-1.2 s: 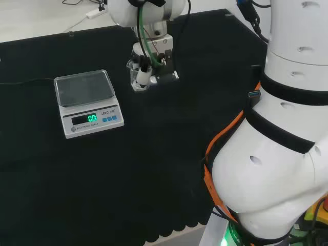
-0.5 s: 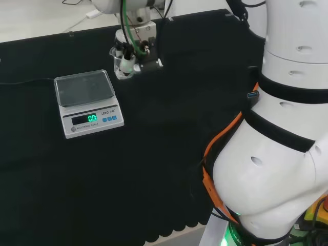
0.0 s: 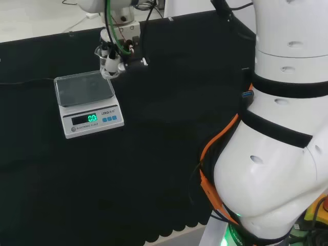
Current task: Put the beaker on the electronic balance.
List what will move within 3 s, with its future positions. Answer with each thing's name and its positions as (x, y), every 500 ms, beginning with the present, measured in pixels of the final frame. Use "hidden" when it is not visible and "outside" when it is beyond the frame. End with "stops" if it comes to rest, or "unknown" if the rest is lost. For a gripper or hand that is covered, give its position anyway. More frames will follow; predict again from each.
clear glass beaker: (108, 61) (99, 64) (91, 66) (90, 77) (92, 81) (96, 84) (97, 84)
robot's hand: (104, 66) (92, 62) (86, 70) (84, 82) (88, 85) (84, 81) (84, 71)

